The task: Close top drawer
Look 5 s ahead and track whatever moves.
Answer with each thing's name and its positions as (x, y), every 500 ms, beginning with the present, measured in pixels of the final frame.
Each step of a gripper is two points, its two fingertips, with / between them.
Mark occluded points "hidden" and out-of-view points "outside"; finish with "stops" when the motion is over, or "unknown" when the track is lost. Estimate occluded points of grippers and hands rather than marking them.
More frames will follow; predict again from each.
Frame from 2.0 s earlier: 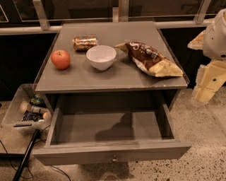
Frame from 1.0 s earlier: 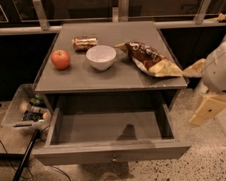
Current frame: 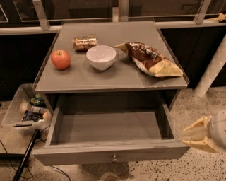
robot gripper: (183, 132)/(182, 141) (179, 134)/(178, 143) (172, 141)/(172, 148) (162, 150)/(162, 154) (154, 155)/(154, 159) (146, 156)/(146, 160) (142, 158)/(143, 163) (143, 156)/(143, 161) (145, 153)/(145, 157) (146, 153)/(145, 160) (147, 150)/(144, 170)

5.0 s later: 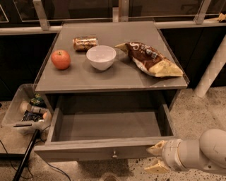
grey top drawer: (112, 123) (111, 111) (111, 101) (111, 100) stops
robot gripper: (147, 150)/(144, 170) (147, 132)/(143, 167) (139, 115)/(135, 135) (135, 111)/(133, 120) (136, 107)/(134, 123) (141, 104)/(137, 135) (146, 100)/(139, 146) (134, 116)/(130, 142) (121, 133)/(121, 138) (122, 129)/(121, 141) (123, 119)/(123, 150)

